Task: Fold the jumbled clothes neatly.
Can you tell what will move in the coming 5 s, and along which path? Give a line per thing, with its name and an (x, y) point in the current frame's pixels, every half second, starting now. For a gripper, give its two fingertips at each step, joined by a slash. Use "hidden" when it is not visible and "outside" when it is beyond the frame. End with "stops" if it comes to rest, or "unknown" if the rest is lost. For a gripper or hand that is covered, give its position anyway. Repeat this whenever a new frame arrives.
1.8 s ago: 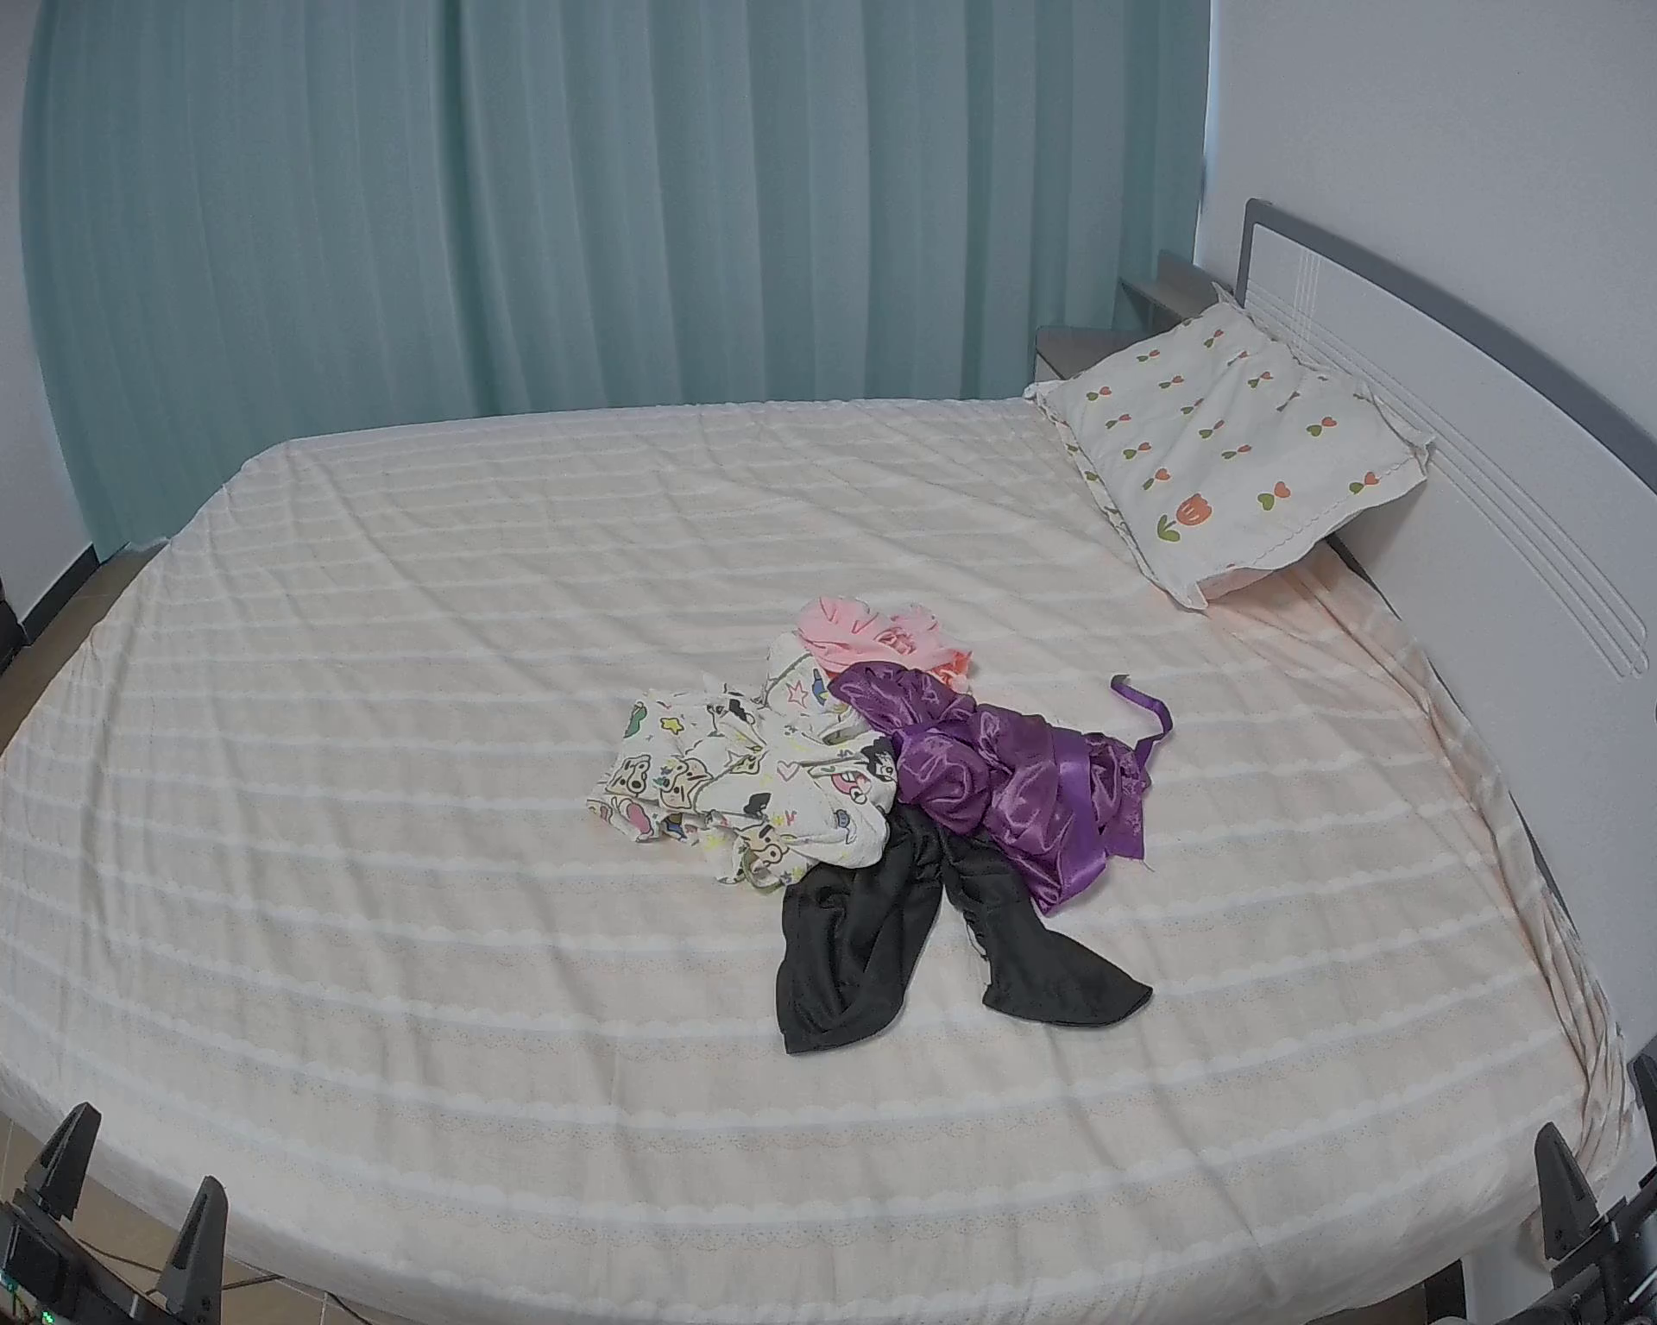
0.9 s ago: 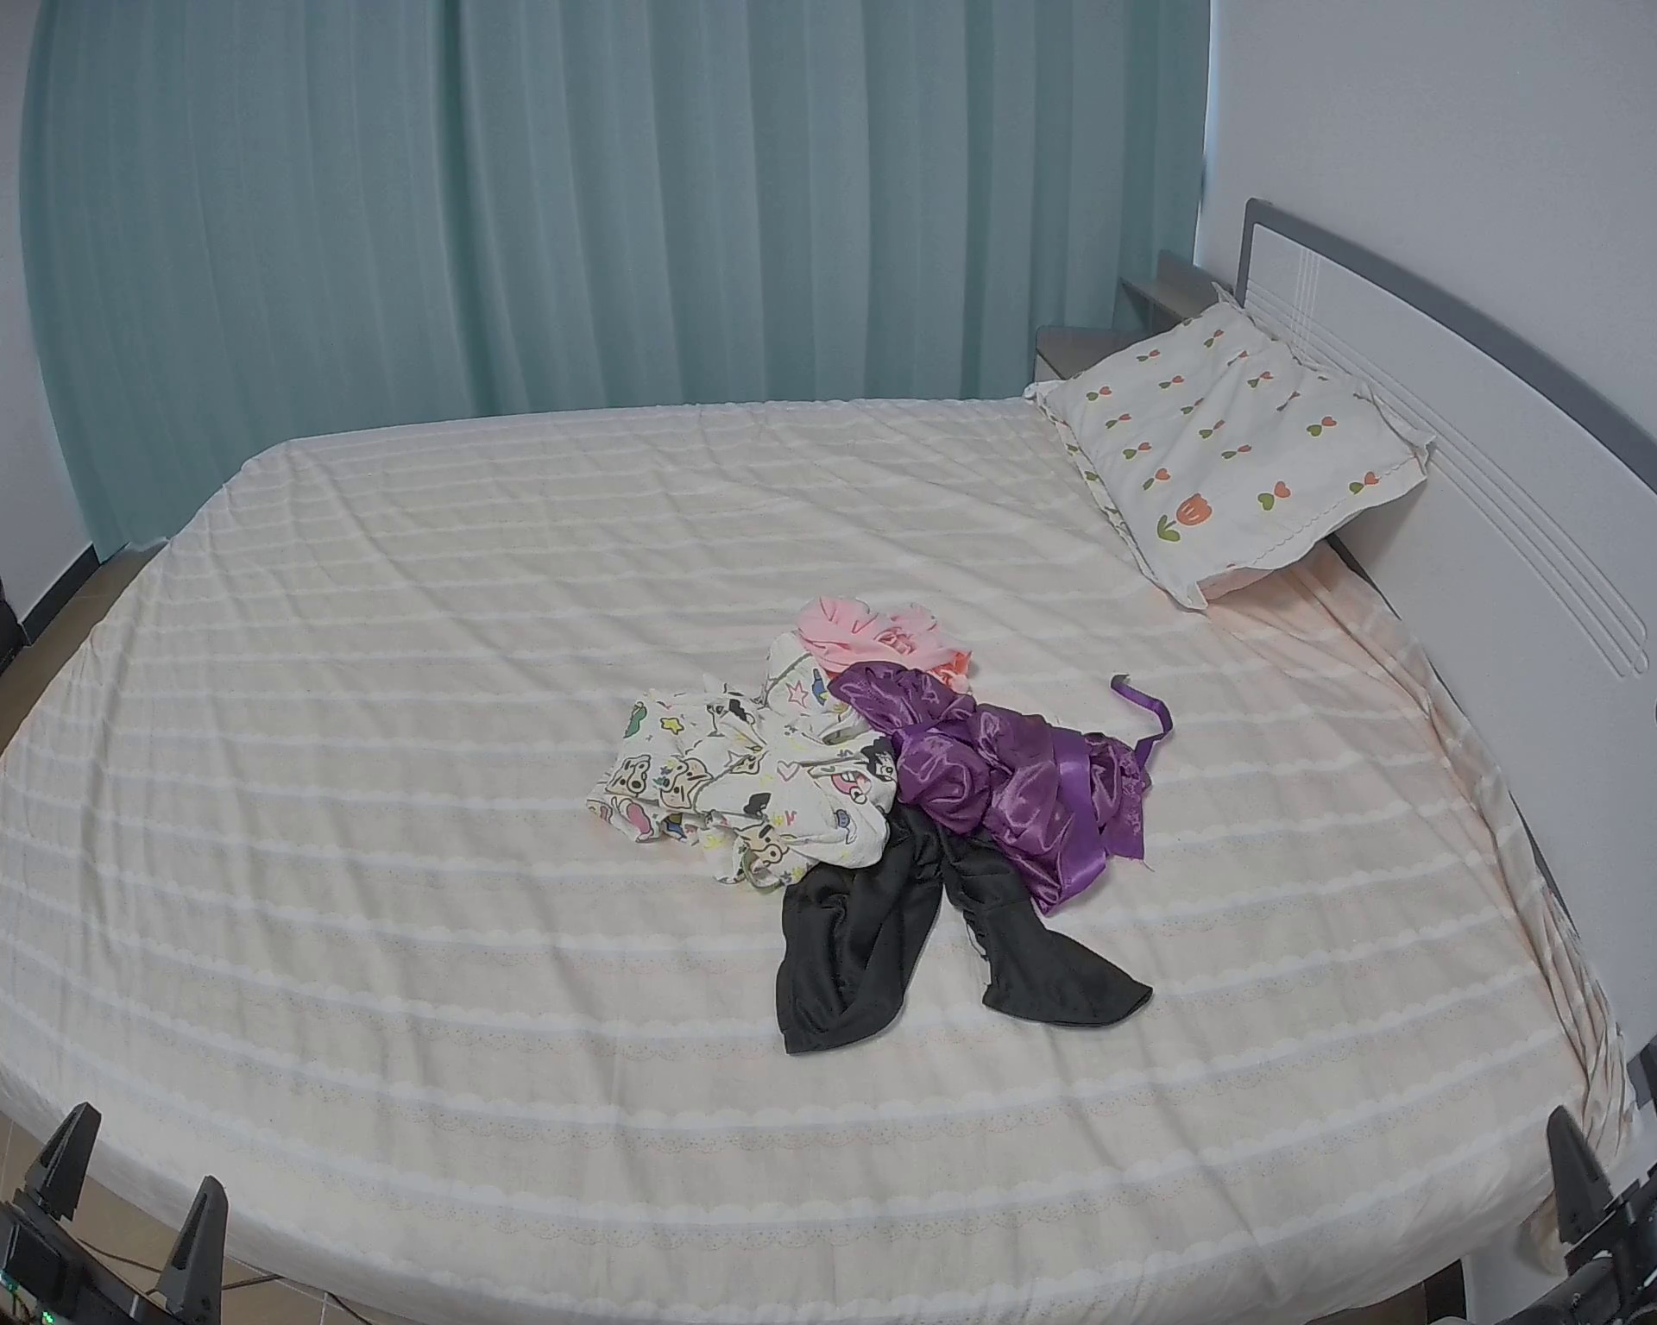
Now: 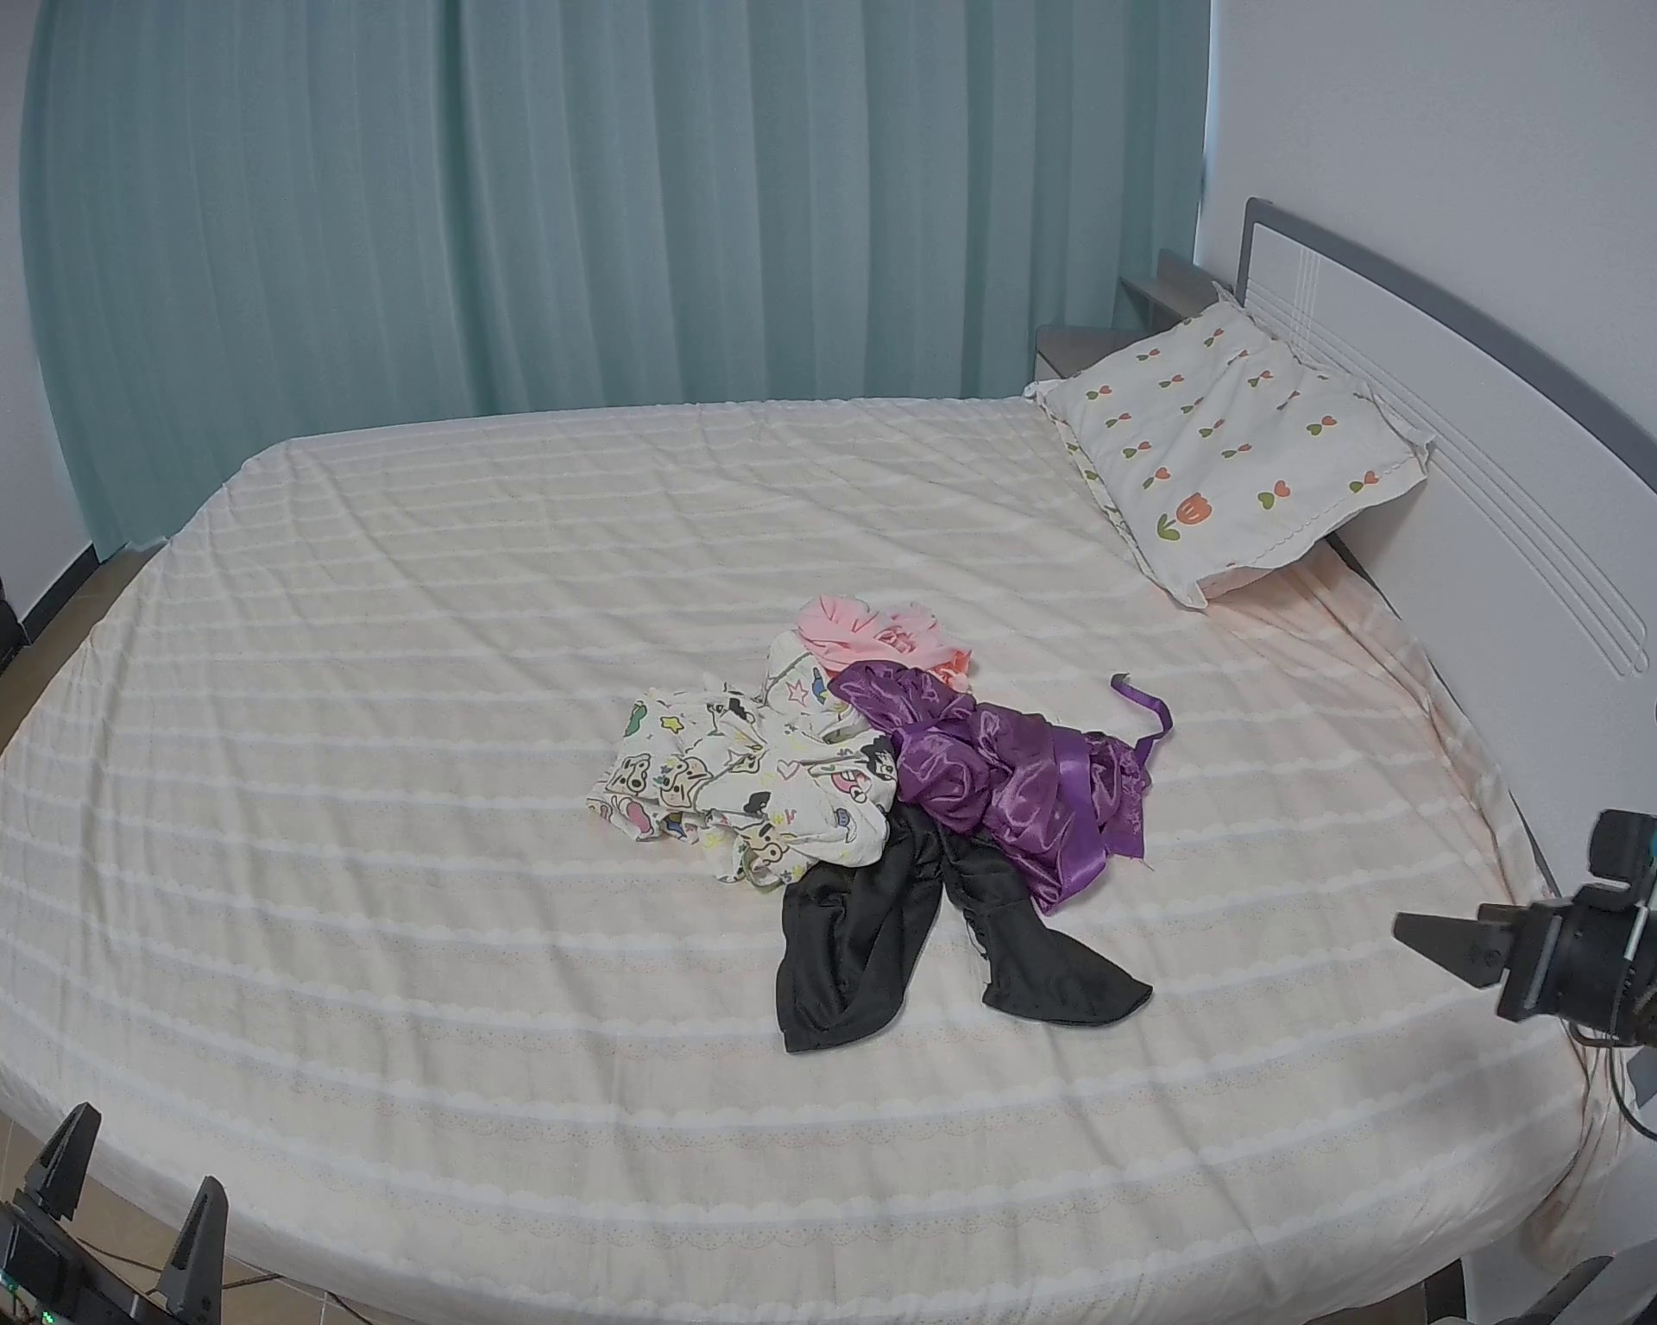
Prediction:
robot's left gripper: (92, 1109)/(210, 1179) (92, 1109)/(210, 1179) (92, 1109)/(210, 1179) (92, 1108)/(210, 1178) (92, 1108)/(210, 1179) (92, 1107)/(213, 1181) (64, 1031)/(169, 1116) (277, 1028)/(385, 1088) (488, 1029)/(616, 1031) (715, 988)/(837, 966) (762, 1000)/(878, 980)
robot's right gripper: (1406, 917)/(1486, 911) (1178, 917)/(1271, 953) (1079, 957)/(1175, 994) (1031, 964)/(1128, 997) (1051, 984)/(1071, 990) (1072, 995)/(1078, 998) stops

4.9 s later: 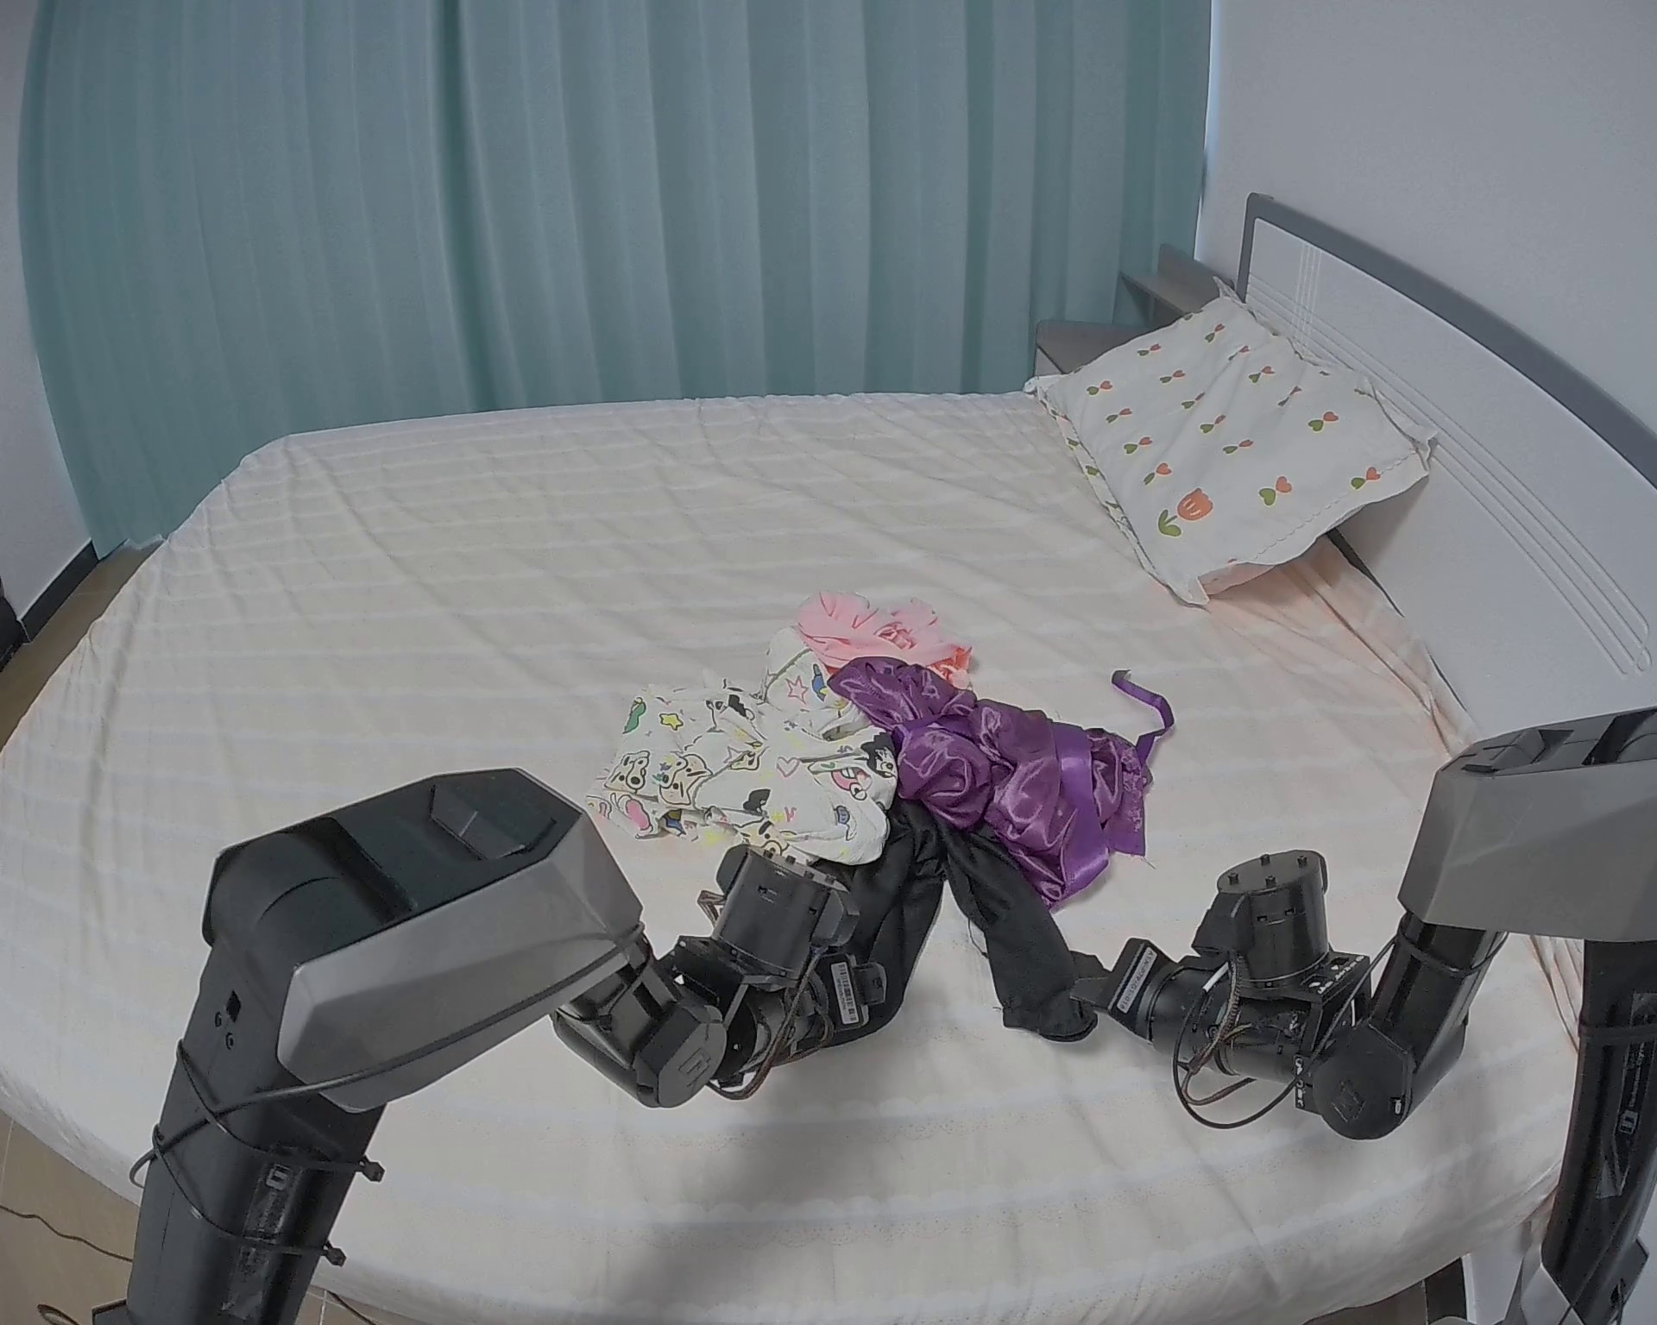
black T-shirt: (924, 919) (921, 911) (906, 889) (873, 845) (863, 879) (880, 903) (878, 893) (869, 887) (863, 891) (848, 914) (838, 938)
robot's left gripper: (756, 995)/(872, 973) (810, 980)/(817, 978) (773, 876)/(781, 872) (620, 619)/(627, 612) (516, 752)/(523, 745) (530, 859)/(535, 852) (541, 870)/(546, 863) (512, 841)/(517, 833) (489, 814)/(493, 806) (482, 808)/(487, 800) (479, 804)/(483, 796)
robot's right gripper: (1079, 986)/(1084, 990) (1078, 994)/(1082, 997) (1088, 914)/(1091, 918) (1243, 646)/(1243, 651) (1288, 699)/(1288, 705) (1246, 782)/(1247, 787) (1242, 792)/(1243, 797) (1242, 788)/(1243, 794) stops

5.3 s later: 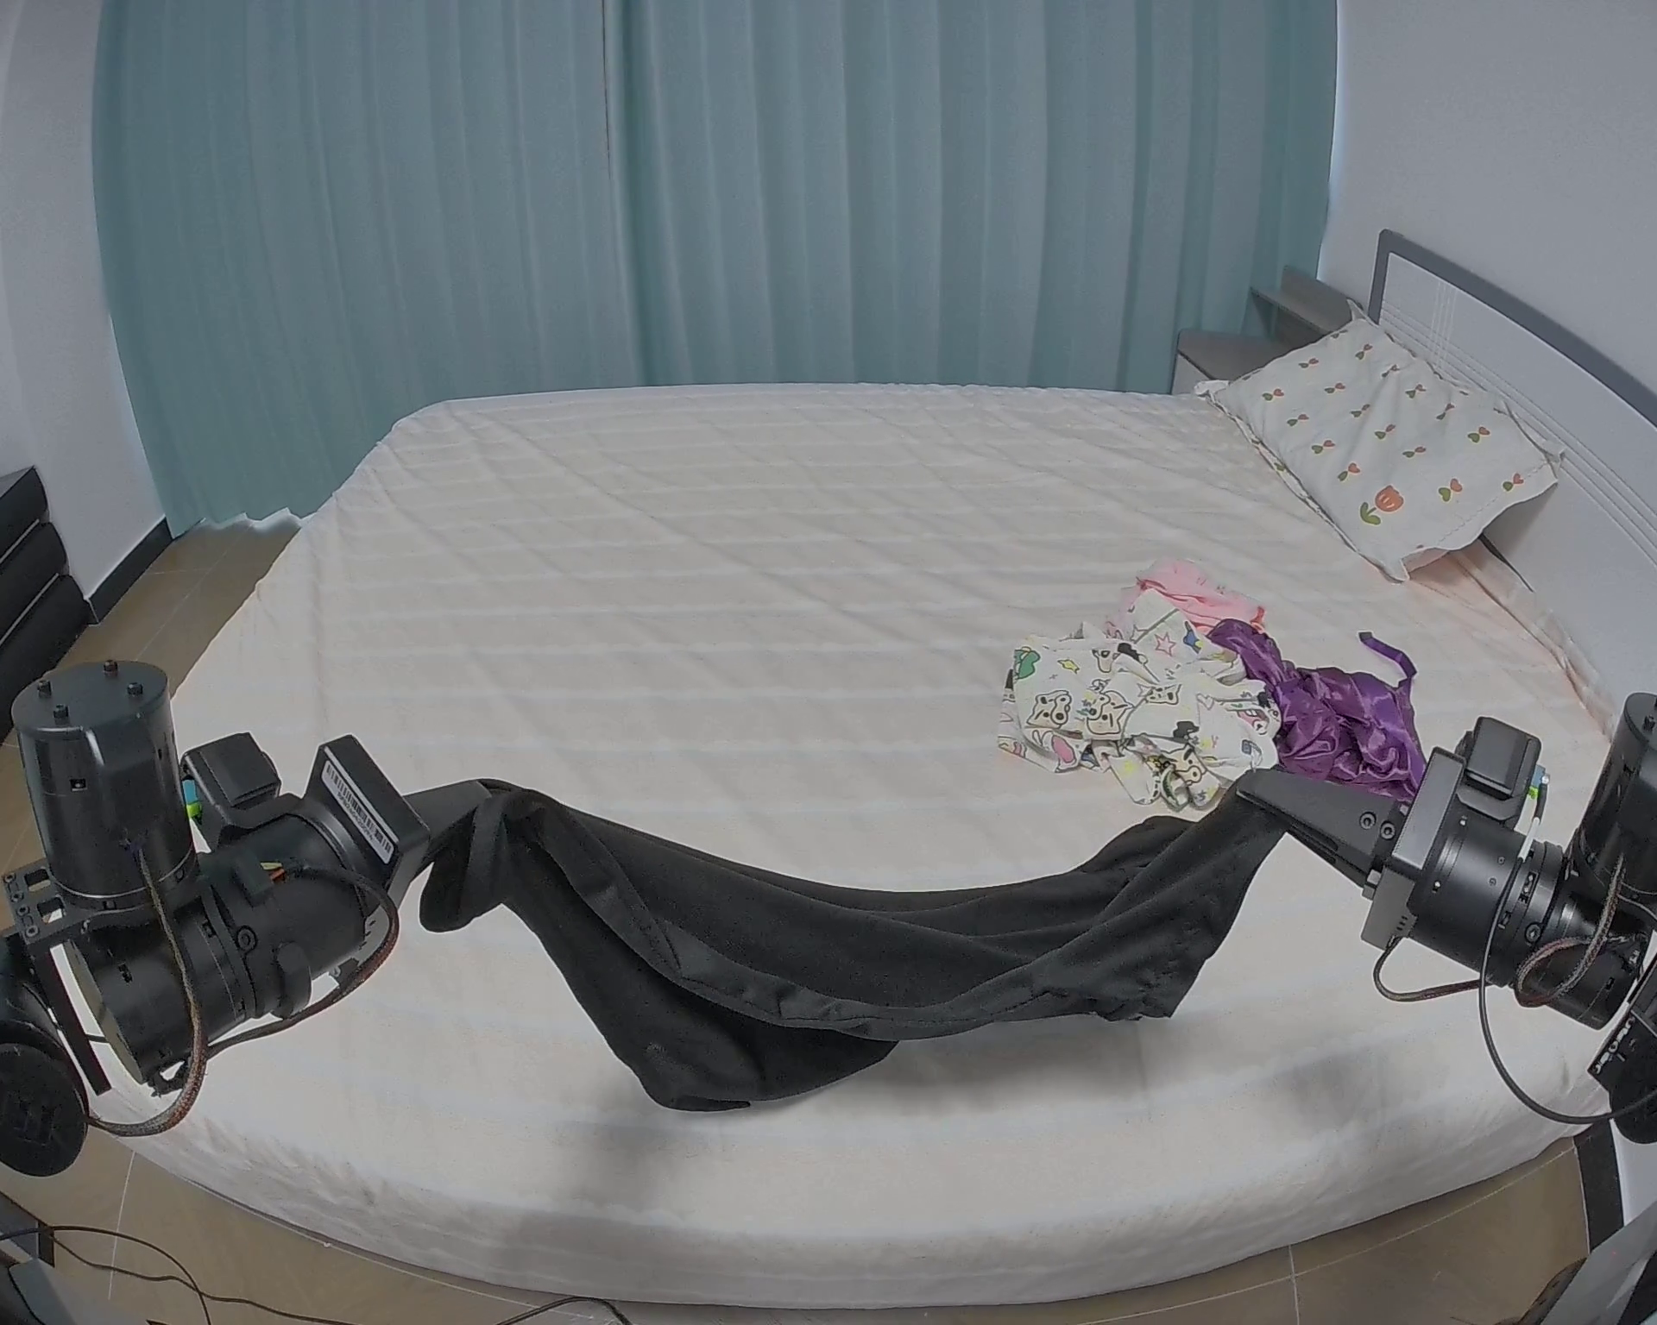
black T-shirt: (834, 952) (834, 963) (844, 934) (856, 922) (865, 890) (859, 833) (839, 820) (847, 871) (842, 923) (836, 942) (836, 968)
robot's left gripper: (477, 803)/(481, 795) (480, 809)/(485, 801) (484, 820)/(488, 813) (436, 793)/(440, 784) (346, 676)/(349, 665) (356, 615)/(360, 605) (449, 582)/(453, 574) (490, 644)/(495, 637) (520, 693)/(524, 686) (532, 721)/(536, 714) (537, 726)/(541, 720)
robot's right gripper: (1249, 778)/(1250, 784) (1247, 784)/(1248, 789) (1242, 803)/(1242, 808) (1324, 749)/(1322, 754) (1521, 417)/(1516, 429) (1290, 313)/(1291, 323) (1162, 371)/(1164, 379) (1123, 422)/(1126, 429) (1085, 499)/(1088, 505) (1070, 539)/(1073, 545) (1070, 552)/(1073, 557)

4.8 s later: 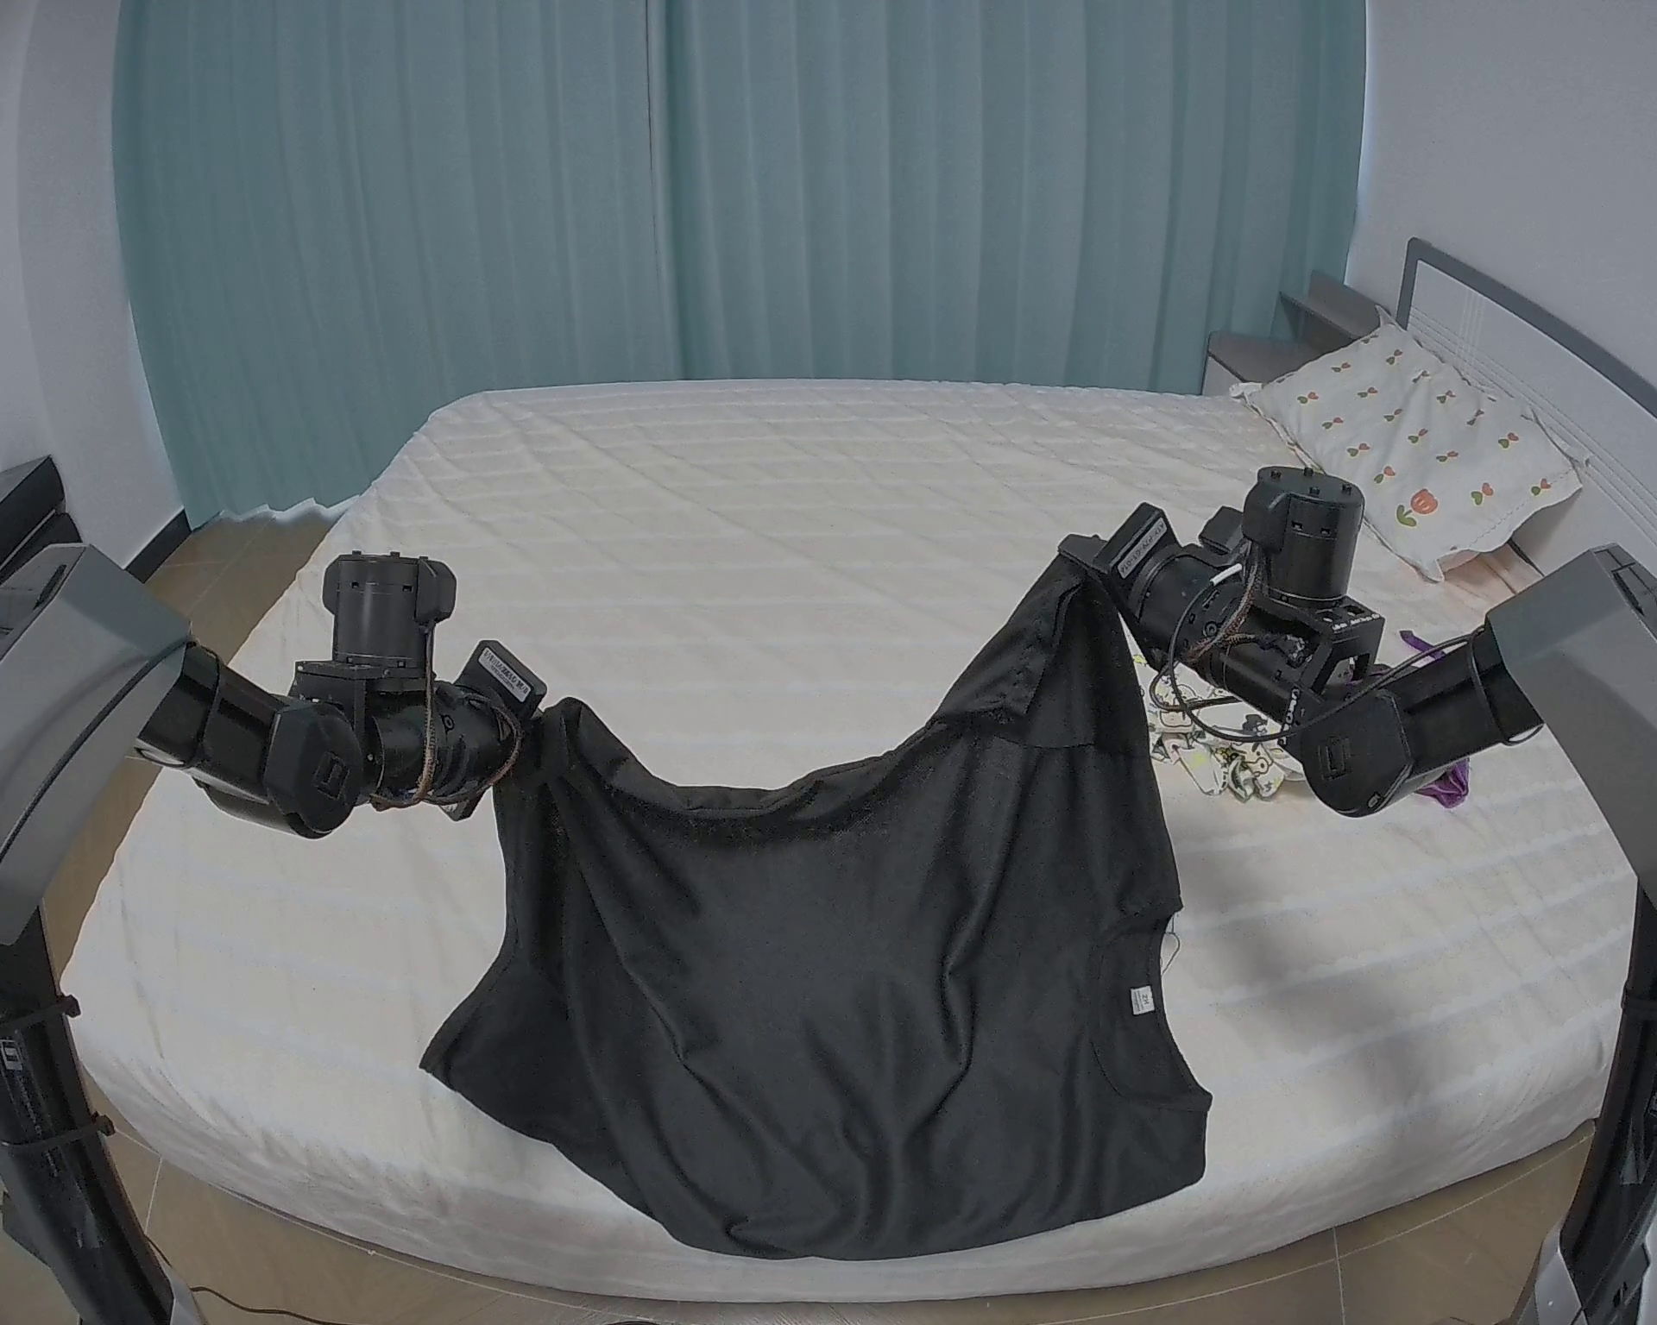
black T-shirt: (836, 952) (835, 993) (833, 1027) (828, 1038) (828, 1039) (828, 1040) (828, 1040) (828, 1040) (828, 1040) (828, 1040) (833, 989)
robot's left gripper: (535, 725)/(539, 719) (543, 745)/(547, 740) (514, 795)/(564, 694) (496, 815)/(548, 718) (504, 835)/(563, 744) (520, 808)/(588, 731) (537, 805)/(599, 746) (506, 717)/(510, 713) (503, 752)/(507, 748) (506, 828)/(509, 824) (485, 981)/(489, 976)
robot's right gripper: (1070, 545)/(1073, 551) (1069, 570)/(1072, 575) (1034, 590)/(1102, 660) (1073, 668)/(1148, 730) (1094, 732)/(1175, 787) (1114, 798)/(1186, 863) (1102, 811)/(1176, 876) (1099, 808)/(1172, 873) (1098, 823)/(1170, 887) (1119, 859)/(1195, 919) (1165, 985)/(1244, 1034)

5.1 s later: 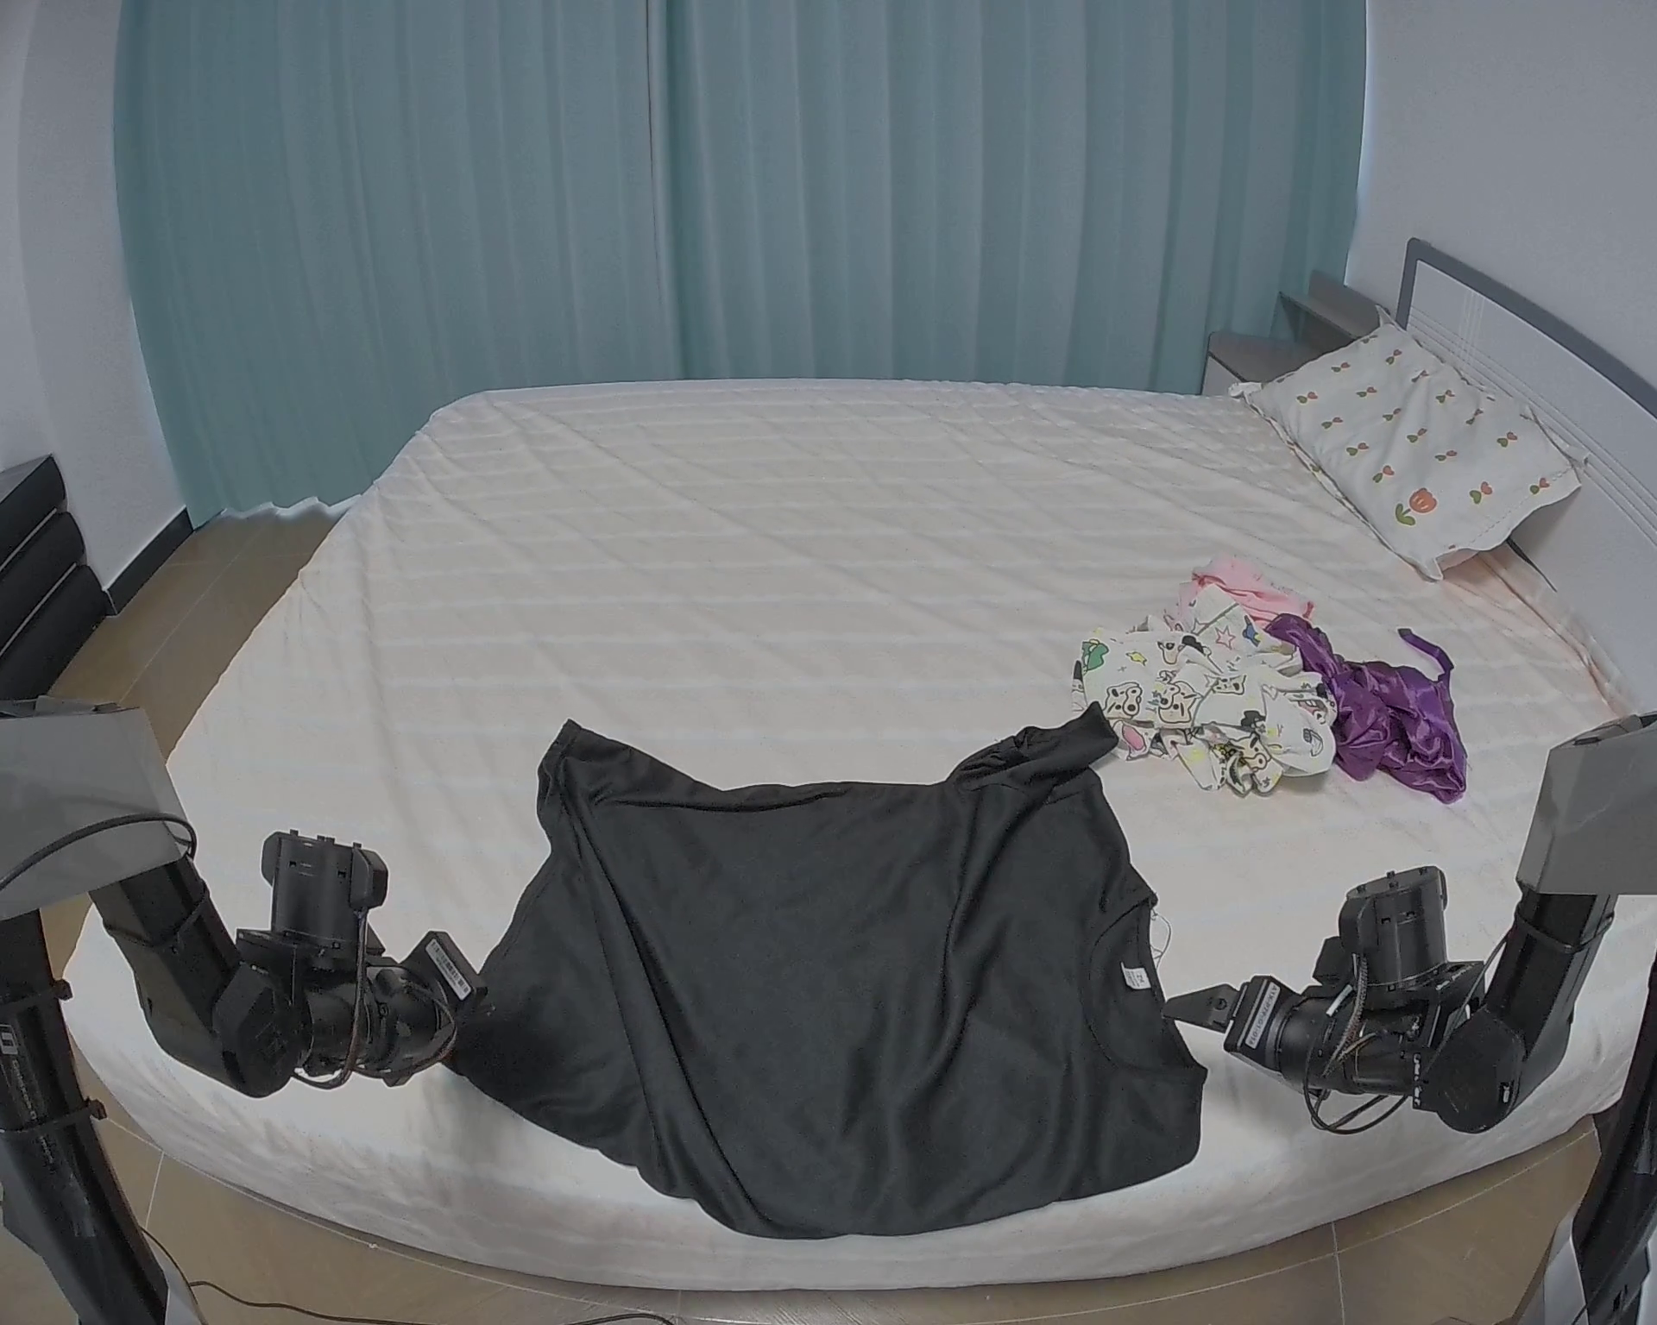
black T-shirt: (834, 976) (834, 947) (834, 947) (834, 947) (826, 950) (820, 953) (818, 954) (816, 955) (803, 938) (796, 926) (795, 924)
robot's left gripper: (482, 1004)/(486, 999) (473, 1009)/(478, 1005) (436, 1051)/(508, 980) (432, 1021)/(502, 965) (437, 1090)/(442, 1087) (408, 1133)/(414, 1131) (400, 1150)/(406, 1149) (410, 1136)/(416, 1135) (424, 1118)/(430, 1115) (425, 1103)/(431, 1101) (376, 1128)/(469, 1088)
robot's right gripper: (1170, 1003)/(1250, 1051) (1157, 1030)/(1239, 1073) (1150, 1041)/(1234, 1083) (1139, 1043)/(1224, 1083) (1118, 1039)/(1208, 1075) (1105, 1020)/(1202, 1047) (1083, 1031)/(1185, 1045) (1129, 1025)/(1148, 1029) (1153, 923)/(1157, 925) (1148, 834)/(1159, 842) (1116, 831)/(1189, 885)

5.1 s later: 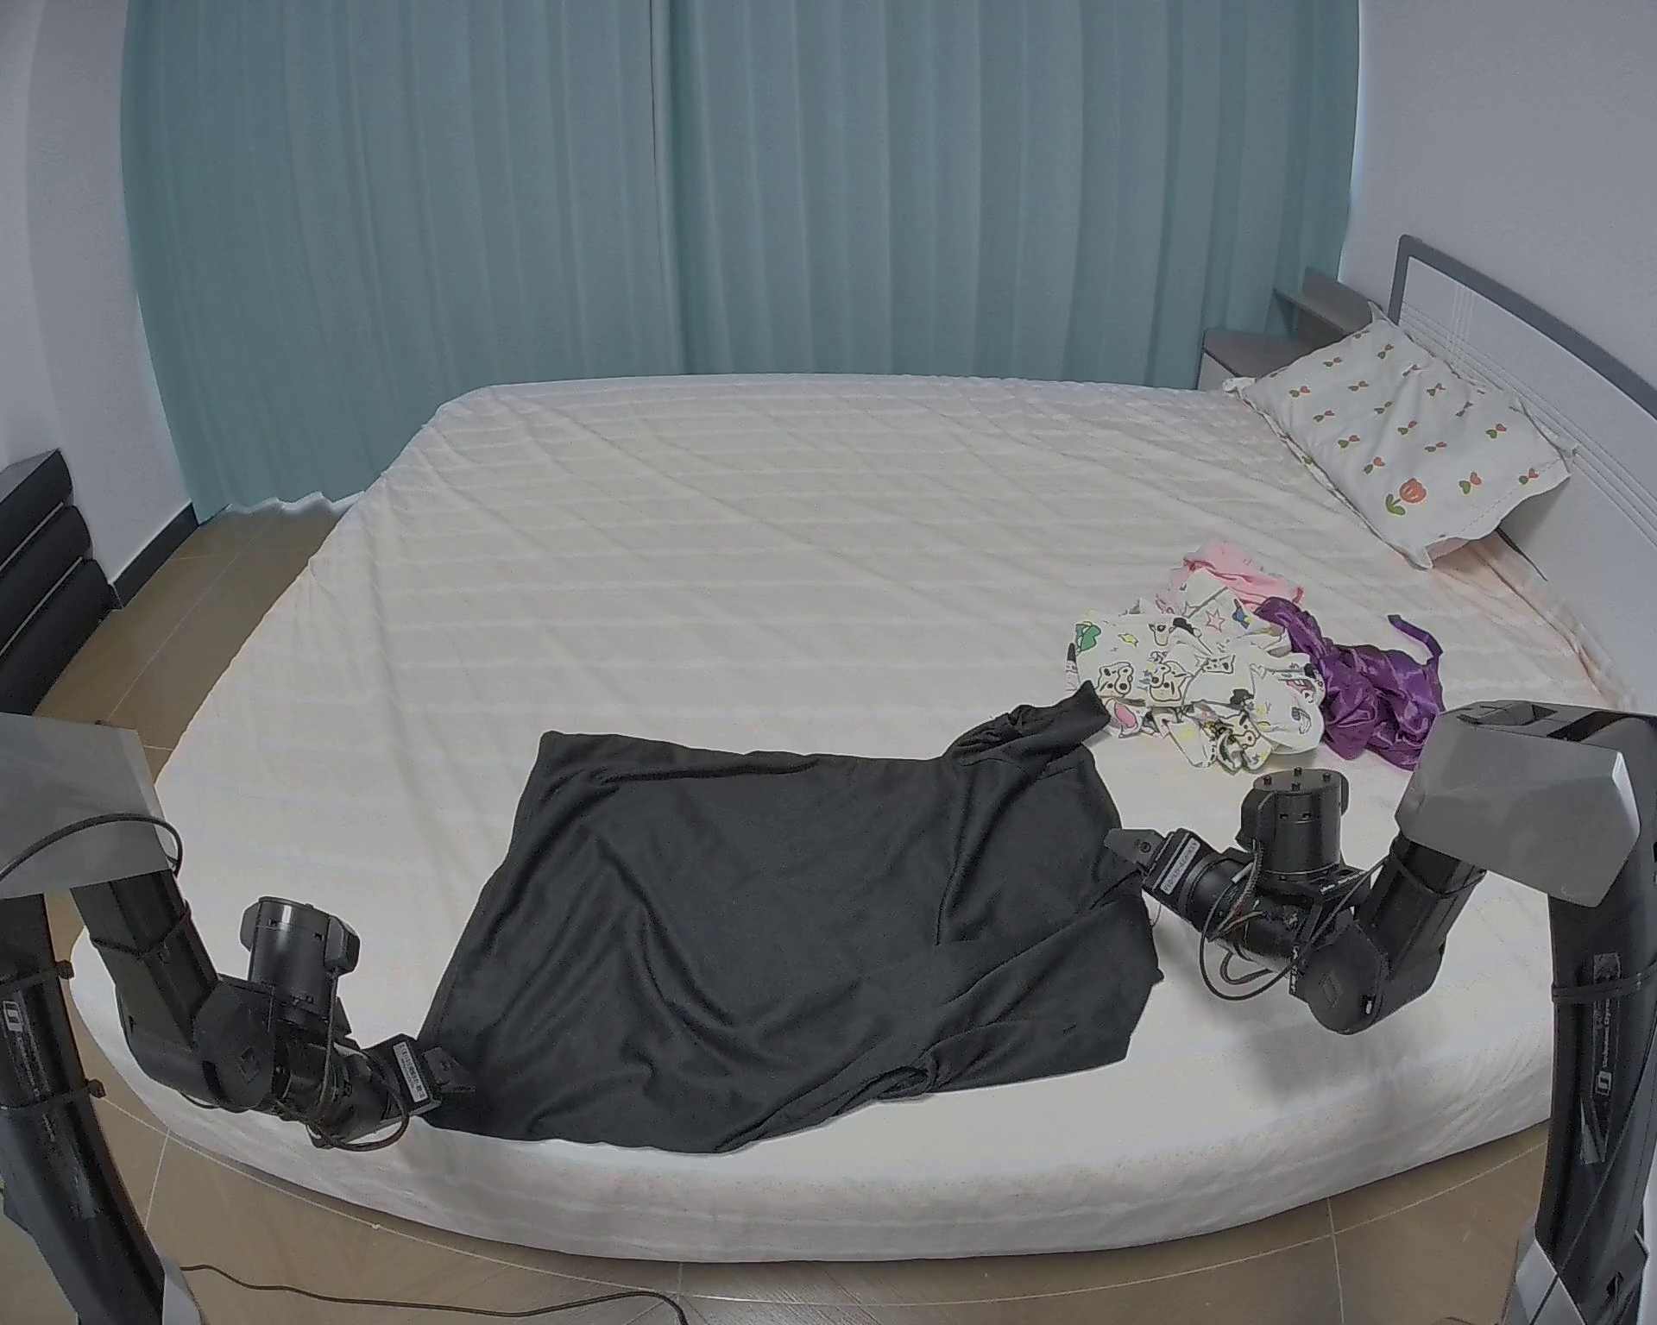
black T-shirt: (795, 924) (795, 924) (795, 919) (797, 910) stops
robot's left gripper: (372, 1124)/(467, 1085) (396, 1092)/(485, 1063) (423, 1027)/(427, 1023) (416, 1010)/(420, 1006) (405, 986)/(409, 981) (403, 981)/(407, 977) (406, 987)/(410, 982) stops
robot's right gripper: (1115, 836)/(1187, 892) (1088, 895)/(1166, 945) (1061, 958)/(1153, 982) (1041, 958)/(1134, 982) (1091, 914)/(1095, 915) (1069, 841)/(1105, 857) (1051, 846)/(1127, 888) (994, 931)/(1081, 955) (987, 966)/(1078, 980) (1042, 977)/(1047, 978) (1115, 984)/(1120, 985)

